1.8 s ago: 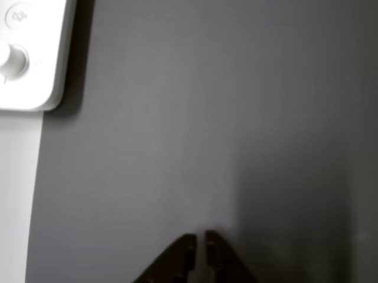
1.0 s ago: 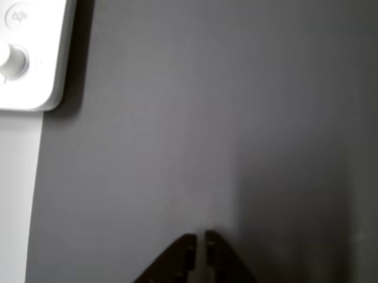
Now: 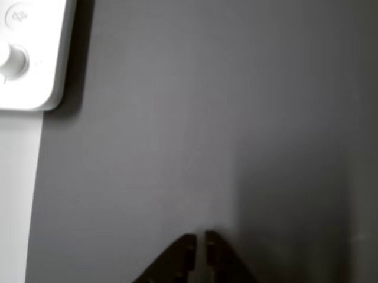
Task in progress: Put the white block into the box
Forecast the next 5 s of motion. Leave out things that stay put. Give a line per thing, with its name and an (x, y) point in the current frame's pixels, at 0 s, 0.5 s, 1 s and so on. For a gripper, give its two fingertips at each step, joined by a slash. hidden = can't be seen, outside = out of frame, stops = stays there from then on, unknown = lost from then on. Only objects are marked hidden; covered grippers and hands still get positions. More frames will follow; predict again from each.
white block: hidden hidden (362, 239) (311, 173) (239, 175) (205, 186) (181, 194) (165, 193) (152, 190) (138, 187) (135, 202)
black gripper: (193, 235)/(209, 232) (193, 235)/(209, 232) (193, 235)/(209, 232) (193, 236)/(209, 233) (193, 236)/(209, 233) (193, 236)/(209, 233) (193, 236)/(210, 232) (158, 236)/(209, 232) (114, 237)/(209, 232) (70, 237)/(208, 231) (73, 236)/(208, 231)

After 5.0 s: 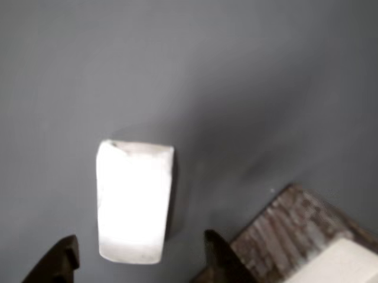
white block: (135, 202) (138, 220) (138, 236) (162, 236) (175, 234) stops
black gripper: (73, 236)/(208, 231) (76, 236)/(208, 231) (82, 234)/(208, 231) (118, 231)/(212, 231) (135, 230)/(214, 232) stops

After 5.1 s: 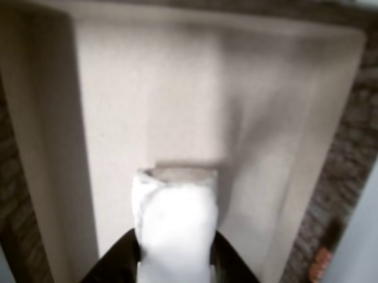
white block: (175, 235) (175, 235) (172, 223) (169, 210) (174, 181) (181, 158) (207, 165) (266, 192) hidden hidden hidden
black gripper: (135, 230)/(214, 232) (135, 230)/(214, 232) (114, 231)/(211, 231) (92, 233)/(208, 231) (81, 235)/(208, 231) (75, 236)/(208, 231) (101, 233)/(208, 231) (166, 232)/(208, 232) (183, 234)/(209, 232) (193, 236)/(209, 232) (193, 235)/(209, 232)

